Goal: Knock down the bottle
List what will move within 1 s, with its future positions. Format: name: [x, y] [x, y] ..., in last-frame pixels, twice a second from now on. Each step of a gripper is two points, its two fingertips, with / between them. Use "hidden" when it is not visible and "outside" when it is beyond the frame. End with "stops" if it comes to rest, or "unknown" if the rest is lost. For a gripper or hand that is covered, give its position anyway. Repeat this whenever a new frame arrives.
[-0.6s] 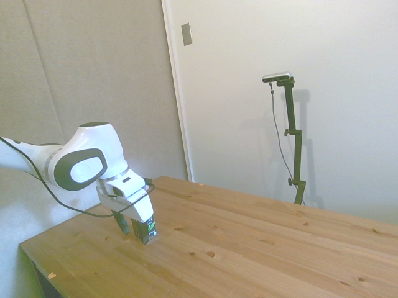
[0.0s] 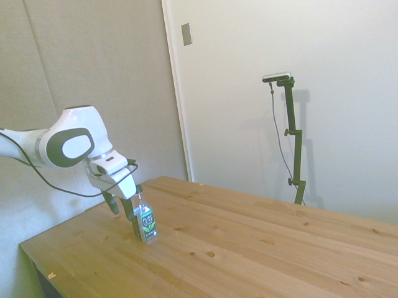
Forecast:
gripper: [133, 219]/[119, 212] [121, 200]/[114, 197] [126, 200]/[124, 199]

